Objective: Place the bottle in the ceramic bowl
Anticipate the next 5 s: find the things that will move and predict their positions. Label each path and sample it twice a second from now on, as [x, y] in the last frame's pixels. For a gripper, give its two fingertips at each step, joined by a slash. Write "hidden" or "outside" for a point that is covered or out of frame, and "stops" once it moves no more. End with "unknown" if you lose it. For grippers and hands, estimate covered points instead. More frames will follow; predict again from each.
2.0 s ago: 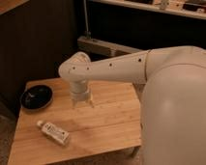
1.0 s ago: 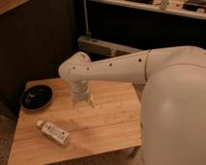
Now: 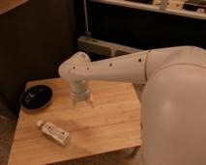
white-labeled plastic bottle: [54, 133] [54, 133] [54, 133] [54, 133] [54, 133] [54, 133] [54, 132] [54, 132] [59, 123] [64, 114] [71, 98]
robot's right gripper: [73, 107]/[93, 105] [70, 108]/[90, 104] [55, 119]/[73, 108] [51, 128]/[68, 116] [52, 139]/[68, 125] [54, 140]/[70, 127] [54, 140]/[70, 128] [57, 140]/[68, 131] [62, 134]/[64, 133] [67, 121]/[68, 120] [72, 106]/[74, 105]

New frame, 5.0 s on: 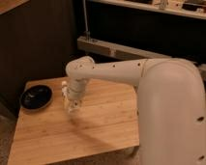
white-labeled plastic bottle: [71, 98] [58, 95] [49, 100] [45, 102] [44, 100] [42, 99] [39, 97] [41, 96] [43, 96] [43, 96] [43, 98]
robot's right gripper: [72, 106]/[74, 105] [61, 101]/[62, 101] [52, 105]/[53, 105] [49, 107]/[50, 107] [48, 106]/[49, 106] [44, 103]/[45, 103] [41, 103]/[43, 103] [42, 102]/[44, 102] [44, 102]/[46, 102] [42, 102]/[48, 102] [35, 102]/[53, 102]

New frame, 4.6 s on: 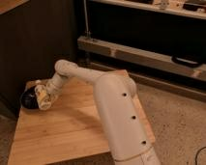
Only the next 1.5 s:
robot's right gripper: [40, 102]/[49, 102] [35, 102]/[54, 102] [38, 101]/[55, 104] [41, 100]/[57, 105]

